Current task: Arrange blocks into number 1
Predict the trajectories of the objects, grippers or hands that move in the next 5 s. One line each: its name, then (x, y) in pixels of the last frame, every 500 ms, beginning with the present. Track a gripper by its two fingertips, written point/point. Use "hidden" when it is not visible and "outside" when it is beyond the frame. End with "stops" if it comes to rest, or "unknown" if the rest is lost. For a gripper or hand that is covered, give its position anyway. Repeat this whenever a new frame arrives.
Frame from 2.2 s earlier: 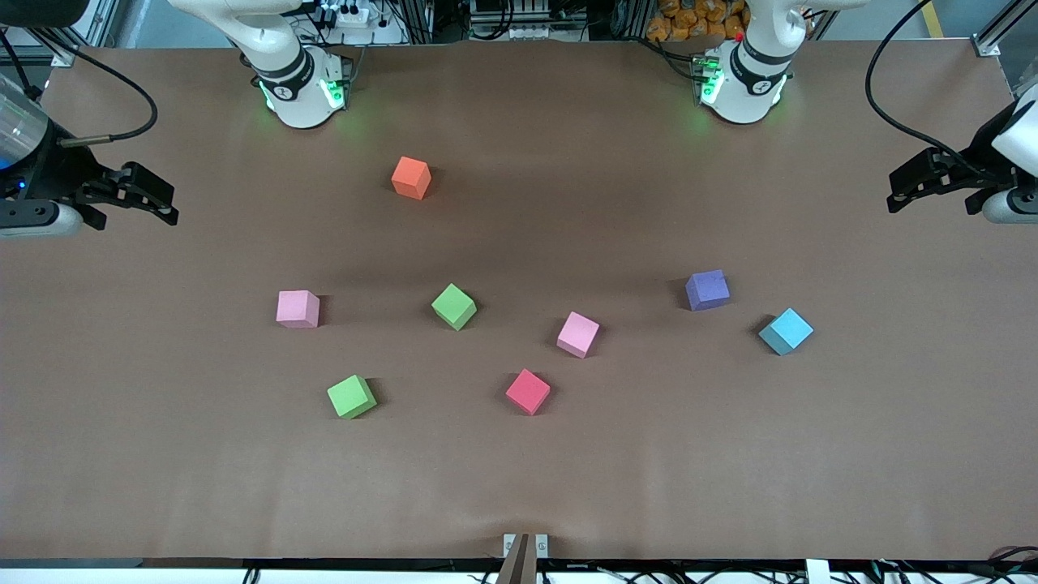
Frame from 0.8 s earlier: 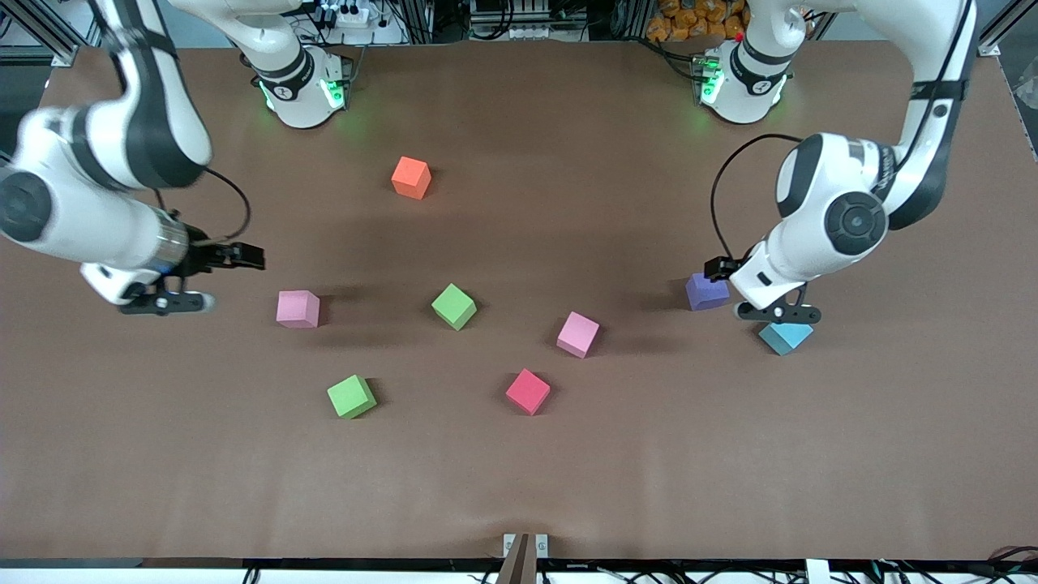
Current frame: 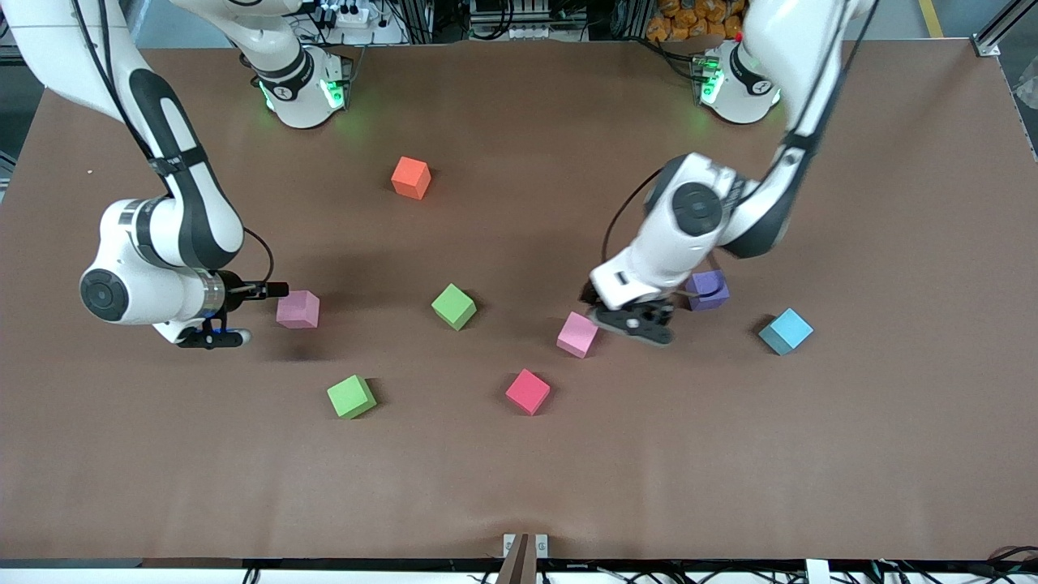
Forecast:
pink cube: (577, 334) (577, 334) (577, 334) (577, 334) hidden hidden hidden (527, 190) (530, 191) (530, 185) (530, 183)
pink cube: (297, 308) (297, 308) (297, 308) (298, 308) (306, 308) (338, 306) (370, 303) (399, 300) (424, 291) (478, 262) (508, 247)
robot's left gripper: (588, 312)/(633, 329) (550, 318)/(590, 339) (556, 326)/(595, 348) (562, 332)/(586, 344) (551, 277)/(579, 276) (521, 215)/(545, 212) (518, 197)/(541, 198) (515, 187)/(537, 188) (503, 187)/(543, 188) (526, 207)/(571, 208) (616, 268)/(665, 274)
robot's right gripper: (244, 291)/(284, 289) (257, 297)/(297, 295) (270, 309)/(308, 307) (283, 309)/(315, 307) (293, 308)/(317, 306) (309, 302)/(334, 301) (359, 302)/(385, 302) (392, 295)/(418, 295) (408, 289)/(434, 291) (466, 257)/(492, 261) (508, 240)/(533, 240)

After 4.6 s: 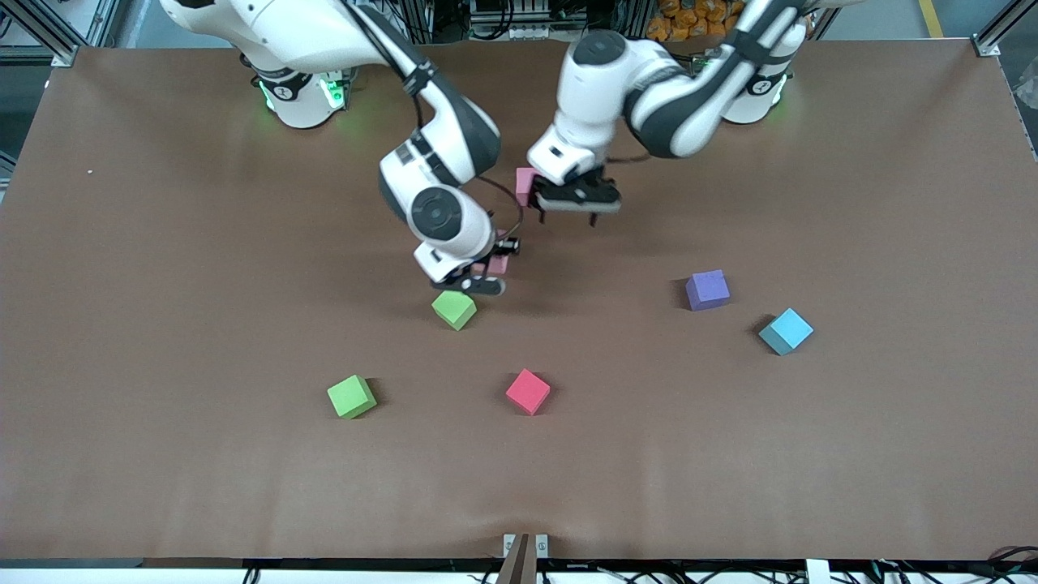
pink cube: (491, 255) (513, 245) (529, 237) hidden (532, 219) (531, 215) (529, 211) (529, 208) (529, 208) (529, 208) hidden
robot's left gripper: (540, 219)/(586, 221) (637, 279)/(686, 285) (672, 297)/(718, 301) (691, 298)/(735, 302) (695, 296)/(738, 298) (696, 296)/(736, 295) (700, 296)/(726, 296) (660, 298)/(688, 302) (568, 270)/(595, 273) (523, 254)/(549, 255) (515, 247)/(540, 248)
robot's right gripper: (477, 249)/(503, 252) (511, 238)/(536, 237) (512, 231)/(537, 232) (517, 219)/(542, 220) (518, 214)/(542, 214) (516, 212)/(541, 213) (504, 214)/(544, 215) (462, 253)/(506, 258) (383, 311)/(429, 308) (325, 374)/(370, 357) (325, 401)/(366, 378)

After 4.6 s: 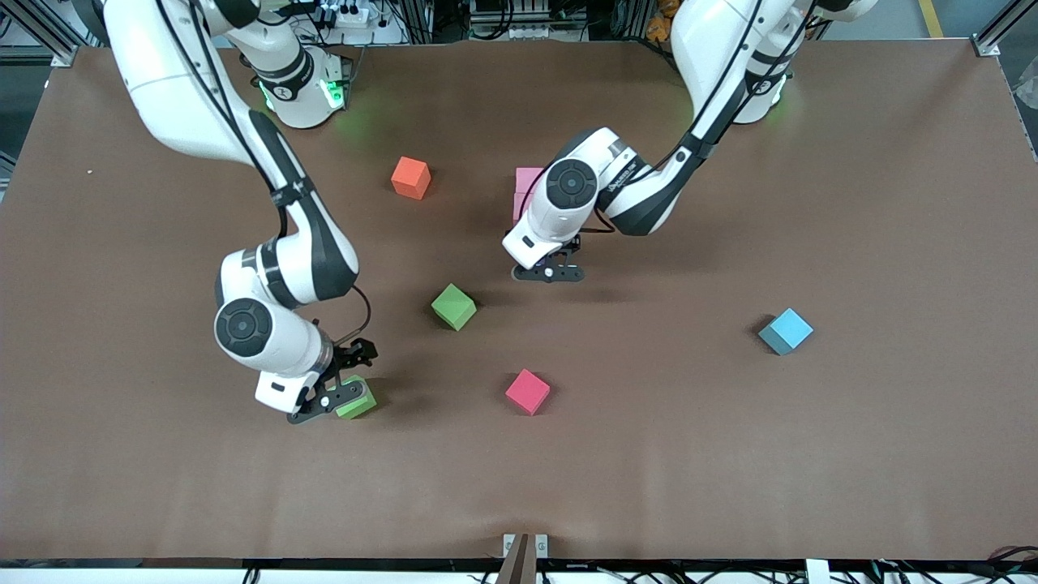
green cube: (352, 396) (354, 395) (357, 393) (368, 387) (425, 350) (490, 311) (520, 292) (530, 282) (530, 274) (528, 267) (527, 266)
robot's left gripper: (521, 253)/(546, 254) (514, 246)/(539, 247) (515, 244)/(539, 245) (504, 243)/(545, 244) (562, 301)/(607, 296) (701, 344)/(746, 333) (768, 333)/(812, 321) (776, 334)/(817, 317) (784, 344)/(823, 326) (776, 345)/(813, 326) (774, 341)/(797, 330)
robot's right gripper: (322, 383)/(365, 364) (326, 402)/(367, 379) (330, 405)/(366, 385) (351, 395)/(377, 381) (411, 348)/(437, 340) (479, 305)/(506, 301) (504, 295)/(529, 292) (513, 284)/(538, 282) (518, 275)/(543, 273) (514, 267)/(538, 265) (508, 262)/(539, 263)

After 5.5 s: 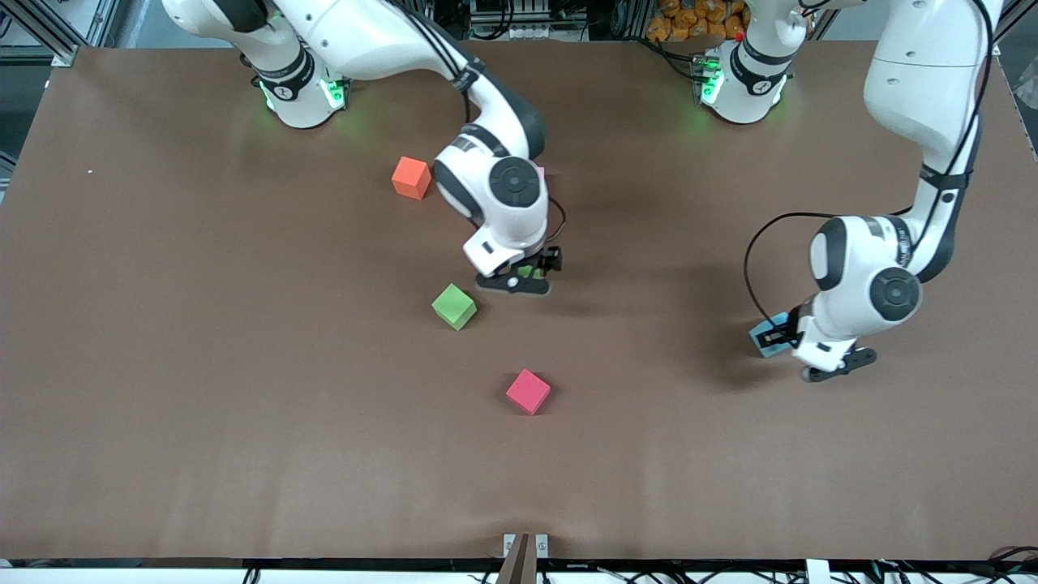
light blue cube: (774, 334) (702, 334) hidden hidden hidden hidden hidden (524, 290) stops
robot's left gripper: (764, 342)/(788, 333) (688, 338)/(715, 332) (603, 321)/(629, 318) (546, 311)/(572, 310) (524, 302)/(549, 303) (510, 293)/(535, 294) (508, 289)/(532, 290) (499, 286)/(541, 289) (500, 295)/(544, 298) (574, 317)/(625, 314) (720, 306)/(779, 307)
robot's right gripper: (498, 267)/(542, 271) (426, 314)/(472, 321) (365, 328)/(412, 332) (338, 328)/(384, 333) (287, 335)/(337, 335) (210, 317)/(264, 311) (186, 282)/(244, 273) (108, 251)/(173, 241) (60, 240)/(130, 228) (36, 232)/(110, 218) (27, 228)/(103, 214)

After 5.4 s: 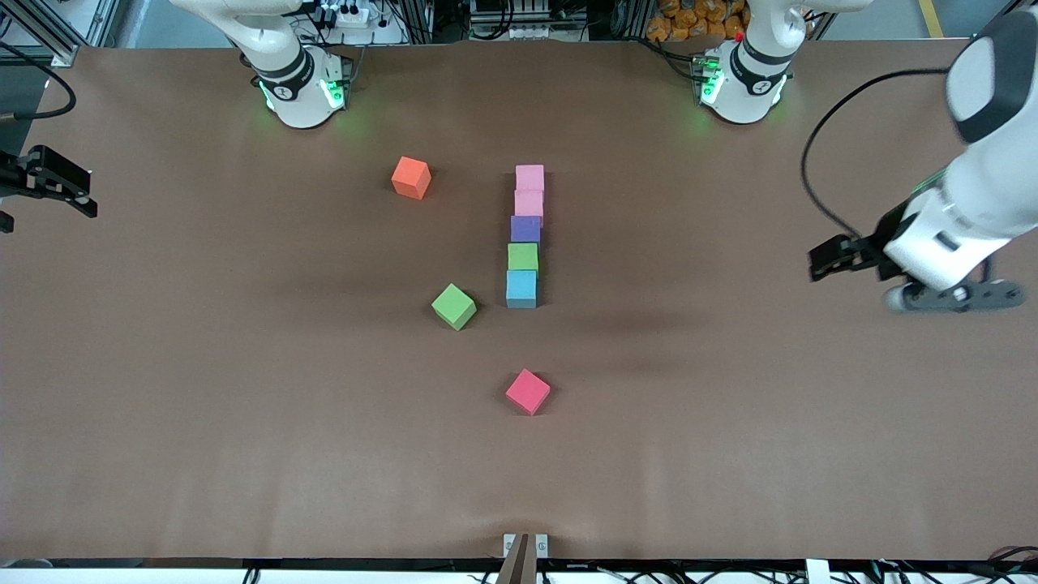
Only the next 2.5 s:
robot's left gripper: (812, 277)/(873, 276) (869, 247)/(935, 242) (878, 237)/(946, 232) (880, 225)/(949, 221) (878, 209)/(949, 205) (876, 199)/(947, 196)

